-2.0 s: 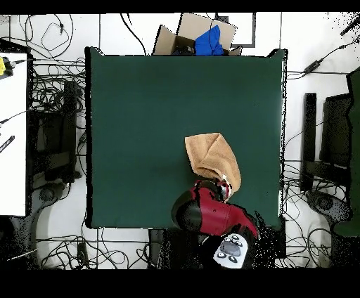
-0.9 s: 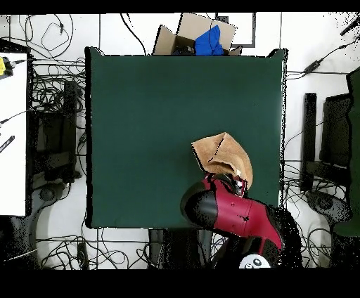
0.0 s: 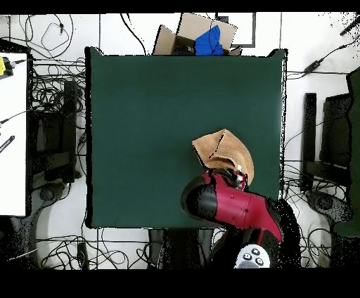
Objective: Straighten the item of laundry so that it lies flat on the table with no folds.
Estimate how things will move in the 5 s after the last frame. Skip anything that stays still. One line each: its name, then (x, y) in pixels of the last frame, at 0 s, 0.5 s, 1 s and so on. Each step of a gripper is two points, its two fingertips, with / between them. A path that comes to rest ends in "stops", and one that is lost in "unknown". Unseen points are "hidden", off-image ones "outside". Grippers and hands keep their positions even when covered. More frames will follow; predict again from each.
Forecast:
tan towel: (226, 156) (219, 158) (217, 157) (217, 156) stops
gripper: (235, 171)/(235, 171) (227, 172)/(227, 172) (226, 173)/(226, 173) (229, 170)/(229, 170) (230, 167)/(230, 167) (224, 161)/(234, 161) (227, 160)/(238, 161) (226, 170)/(237, 171) (223, 174)/(234, 175) (214, 173)/(225, 175) (208, 170)/(219, 172)

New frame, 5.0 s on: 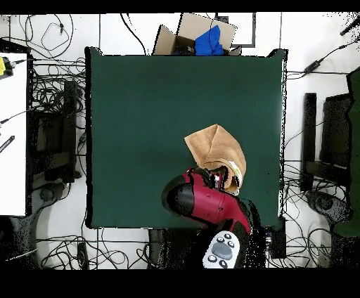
gripper: (208, 170)/(219, 172) (209, 173)/(220, 174) (209, 175)/(220, 177) (206, 176)/(216, 177) (208, 166)/(219, 168) (209, 160)/(220, 162) (210, 158)/(221, 159) (210, 159)/(220, 160) (209, 158)/(220, 159) (208, 155)/(219, 157) (207, 147)/(219, 148)

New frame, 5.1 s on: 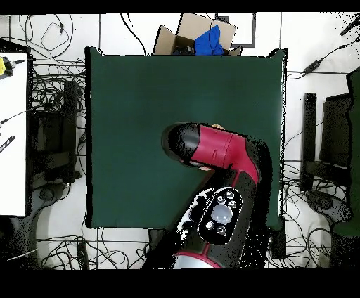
gripper: (208, 145)/(220, 146) (217, 146)/(228, 147) (218, 150)/(229, 149) (205, 151)/(216, 147) (191, 152)/(201, 148) (187, 161)/(197, 157) (194, 166)/(204, 162) (200, 165)/(210, 160) (209, 165)/(219, 160) (219, 167)/(228, 162) (219, 170)/(229, 164)

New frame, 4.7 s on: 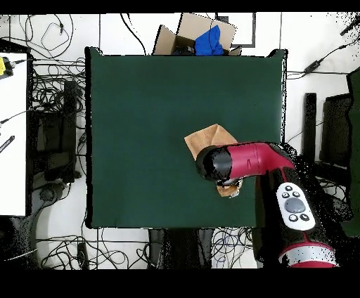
gripper: (220, 169)/(230, 163) (219, 169)/(228, 163) (215, 165)/(224, 159) (217, 166)/(226, 161) (228, 169)/(238, 164) (232, 171)/(243, 167) (232, 171)/(243, 166) (231, 172)/(241, 167) (227, 174)/(237, 169) (225, 174)/(235, 169) (225, 169)/(235, 164)

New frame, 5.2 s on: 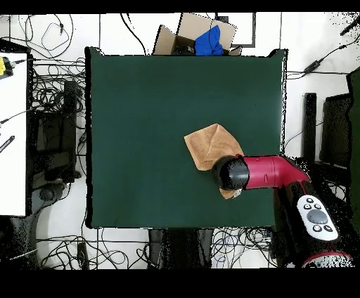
tan towel: (218, 156) (218, 155) (218, 156) (217, 155) (213, 152) (204, 153) (197, 159) (184, 171) (197, 177) (219, 182) (248, 191)
gripper: (225, 165)/(234, 160) (230, 157)/(232, 156) (231, 159)/(231, 159) (226, 160)/(226, 160) (216, 153)/(216, 153) (202, 154)/(202, 154) (201, 158)/(201, 158) (199, 170)/(199, 170) (206, 180)/(206, 180) (243, 190)/(243, 190) (269, 200)/(269, 200)

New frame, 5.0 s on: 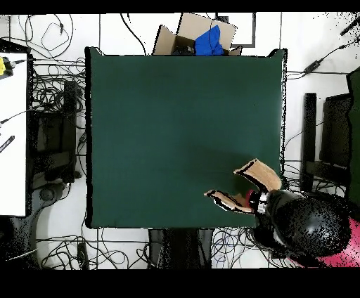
tan towel: (248, 191) (241, 184) (237, 166) (235, 169) (226, 170) (214, 169) (208, 170) (208, 173) (209, 175) stops
gripper: (269, 200)/(269, 200) (271, 189)/(271, 189) (254, 167)/(254, 167) (230, 165)/(230, 165) (205, 168)/(205, 168) (191, 171)/(191, 171) (186, 171)/(186, 171) (186, 172)/(186, 172) (186, 172)/(186, 172) (182, 176)/(182, 176) (172, 176)/(182, 179)

